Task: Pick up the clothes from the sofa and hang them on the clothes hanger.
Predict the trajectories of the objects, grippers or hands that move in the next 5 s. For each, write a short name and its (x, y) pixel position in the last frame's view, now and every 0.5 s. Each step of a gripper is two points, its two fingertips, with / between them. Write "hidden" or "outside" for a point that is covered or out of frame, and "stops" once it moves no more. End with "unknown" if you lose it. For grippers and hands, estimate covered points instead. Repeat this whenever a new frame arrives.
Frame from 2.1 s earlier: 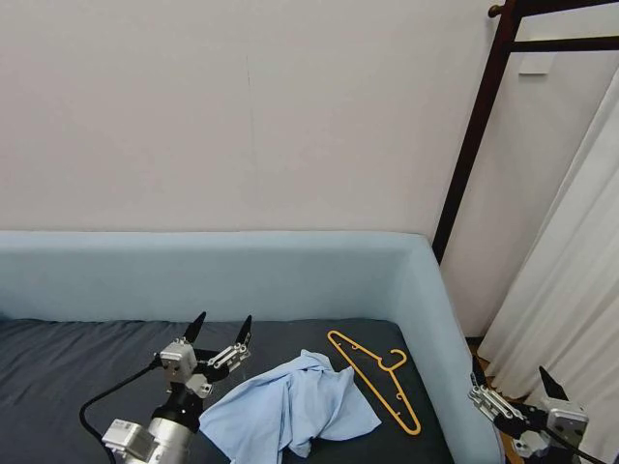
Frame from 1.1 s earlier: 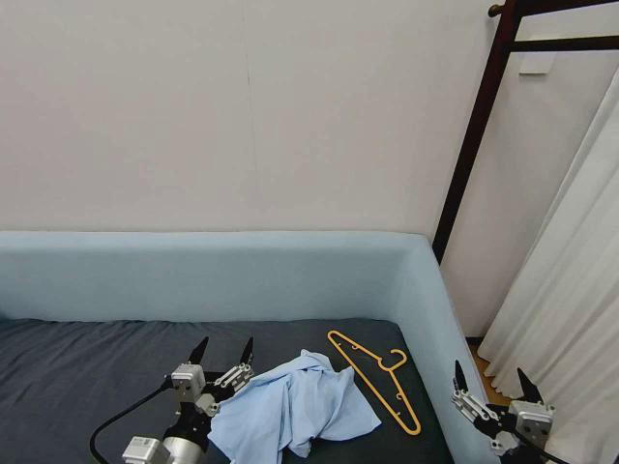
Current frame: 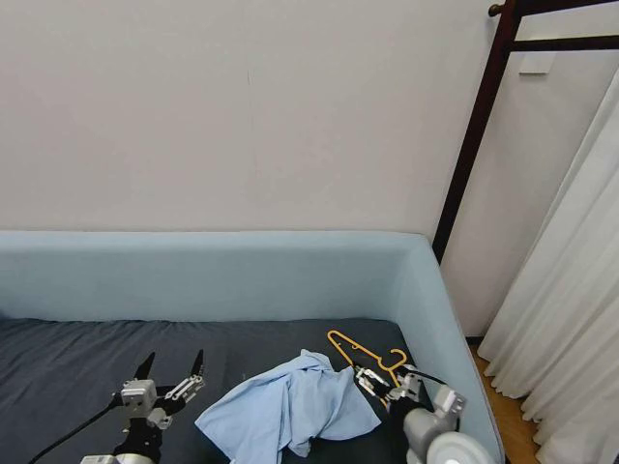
light blue shirt: (288, 408) (288, 408) (288, 408) (289, 404) (290, 400) (291, 396) (292, 392) (322, 367) (340, 339) (358, 311) (347, 345)
robot's left gripper: (155, 357)/(199, 354) (130, 362)/(177, 357) (136, 364)/(182, 359) (137, 364)/(183, 359) (143, 362)/(188, 357) (151, 358)/(195, 354) (168, 354)/(210, 348) (165, 347)/(208, 342) (155, 344)/(200, 339) (151, 341)/(197, 335) (157, 349)/(202, 343)
robot's right gripper: (382, 383)/(357, 364) (358, 394)/(336, 372) (354, 397)/(340, 384) (342, 392)/(339, 390) (343, 367)/(343, 367) (345, 339)/(345, 339) (354, 319)/(354, 319) (380, 270)/(379, 270) (387, 182)/(387, 182) (420, 71)/(420, 71) (322, 308)/(321, 308)

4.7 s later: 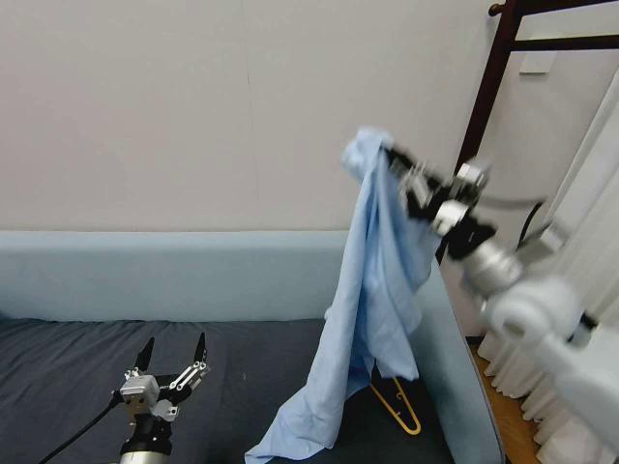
light blue shirt: (365, 300) (335, 376) (322, 406) (322, 407) (321, 407) (321, 407) (321, 407) (316, 408) (324, 400) (363, 357) (381, 367)
robot's left gripper: (155, 342)/(201, 337) (153, 348)/(198, 343) (142, 354)/(188, 347) (146, 346)/(192, 339) (146, 343)/(191, 337) (153, 332)/(196, 328) (157, 336)/(200, 331) (153, 337)/(197, 332) (148, 340)/(193, 335) (151, 343)/(196, 338) (155, 347)/(199, 341)
robot's right gripper: (389, 141)/(389, 141) (301, 349)/(301, 349) (292, 382)/(287, 384) (366, 361)/(343, 359) (384, 434)/(353, 419) (391, 452)/(362, 428) (376, 447)/(361, 435) (368, 434)/(368, 434) (361, 339)/(361, 339) (390, 248)/(390, 248) (410, 254)/(410, 254)

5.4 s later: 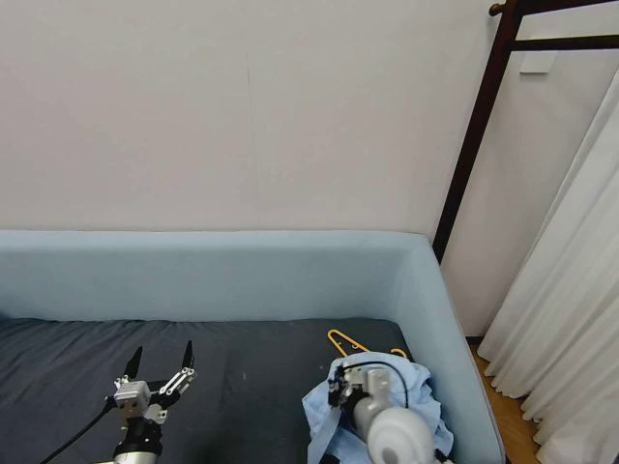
light blue shirt: (375, 414) (368, 415) (362, 416) (362, 416) (362, 416) (362, 416) (358, 418) (347, 421) (349, 415) (344, 408) (342, 411)
robot's left gripper: (143, 351)/(188, 345) (134, 352)/(179, 346) (148, 344)/(190, 338) (145, 348)/(183, 339) (145, 346)/(183, 336) (143, 347)/(181, 336) (139, 349)/(178, 338) (135, 352)/(175, 340) (118, 362)/(160, 349) (128, 363)/(169, 350) (134, 362)/(176, 351)
robot's right gripper: (331, 381)/(331, 381) (283, 389)/(270, 391) (339, 409)/(310, 417) (341, 396)/(322, 415) (347, 410)/(334, 425) (340, 421)/(340, 421) (324, 398)/(324, 398) (305, 383)/(305, 383) (345, 346)/(345, 346) (332, 322)/(321, 333) (375, 347)/(346, 363)

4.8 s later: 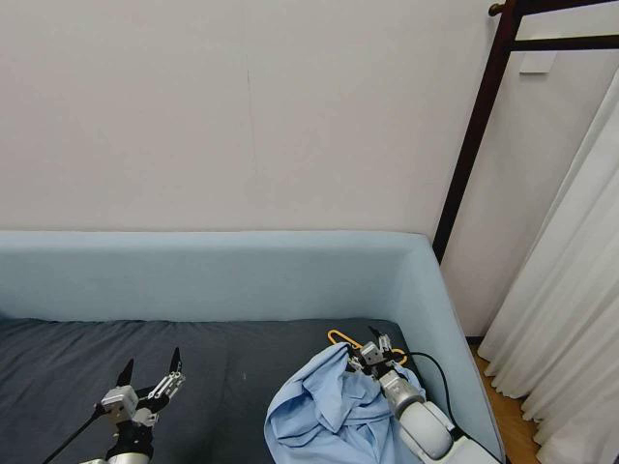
light blue shirt: (340, 412) (343, 411) (343, 411) (343, 411) (343, 411) (343, 411) (343, 411) (343, 411) (329, 409) (314, 404) (315, 420)
robot's right gripper: (373, 331)/(351, 346) (365, 372)/(337, 394) (364, 398)/(346, 430) (370, 399)/(355, 431) (366, 386)/(347, 414) (372, 378)/(350, 401) (364, 389)/(352, 404) (351, 399)/(351, 399) (316, 364)/(316, 364) (311, 324)/(311, 324) (335, 374)/(335, 374)

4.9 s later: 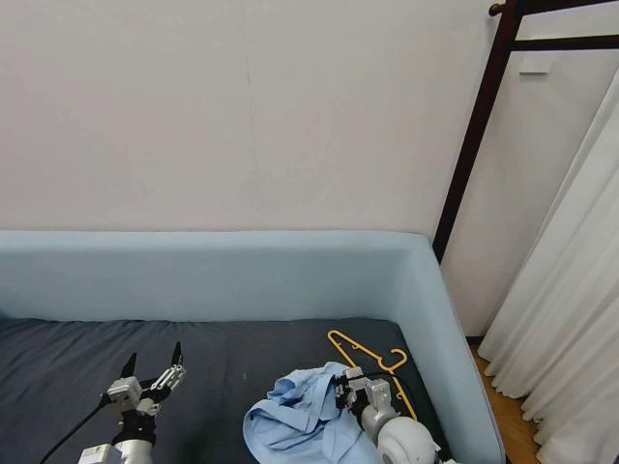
light blue shirt: (314, 421) (317, 415) (318, 412) (318, 412) (318, 411) (319, 409) (319, 407) (321, 399) (326, 380) (329, 368) (329, 367)
robot's left gripper: (137, 356)/(177, 346) (131, 353)/(171, 342) (138, 355)/(179, 344) (122, 355)/(164, 343) (122, 354)/(164, 342) (122, 354)/(163, 342) (123, 353)/(164, 341) (139, 347)/(177, 339) (204, 347)/(237, 358) (265, 390)/(291, 413) (283, 407)/(306, 427)
robot's right gripper: (334, 380)/(334, 380) (352, 352)/(346, 356) (332, 374)/(313, 395) (319, 360)/(301, 389) (318, 359)/(305, 384) (303, 365)/(298, 375) (306, 365)/(306, 365) (299, 295)/(299, 295) (293, 262)/(293, 262) (295, 245)/(295, 245) (298, 246)/(298, 246)

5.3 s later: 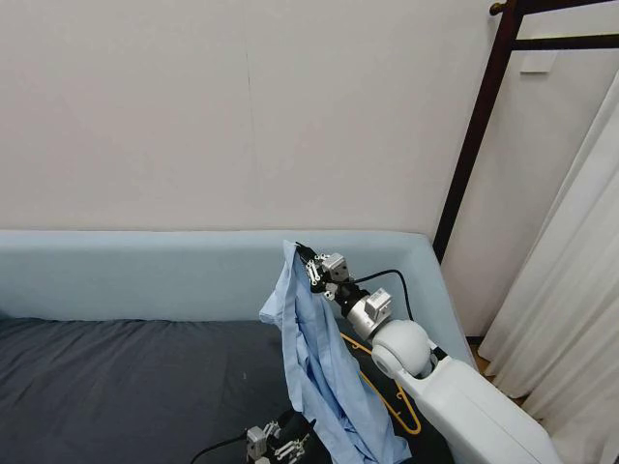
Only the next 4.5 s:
light blue shirt: (329, 367) (329, 367) (324, 362) (293, 329) (253, 323) (257, 341) (269, 370) (275, 396) (271, 401) (269, 400)
robot's left gripper: (297, 411)/(313, 422) (304, 403)/(310, 406) (289, 394)/(289, 394) (237, 304)/(237, 304) (152, 193)/(153, 193) (200, 262)/(200, 262) (205, 274)/(205, 274) (218, 322)/(218, 323) (219, 320)/(219, 320) (217, 313)/(217, 313)
robot's right gripper: (298, 247)/(298, 247) (297, 250)/(297, 250) (307, 247)/(307, 247) (344, 207)/(343, 207) (367, 172)/(367, 172) (351, 288)/(350, 289) (355, 284)/(355, 284) (333, 338)/(331, 339) (401, 378)/(383, 384) (404, 373)/(381, 377)

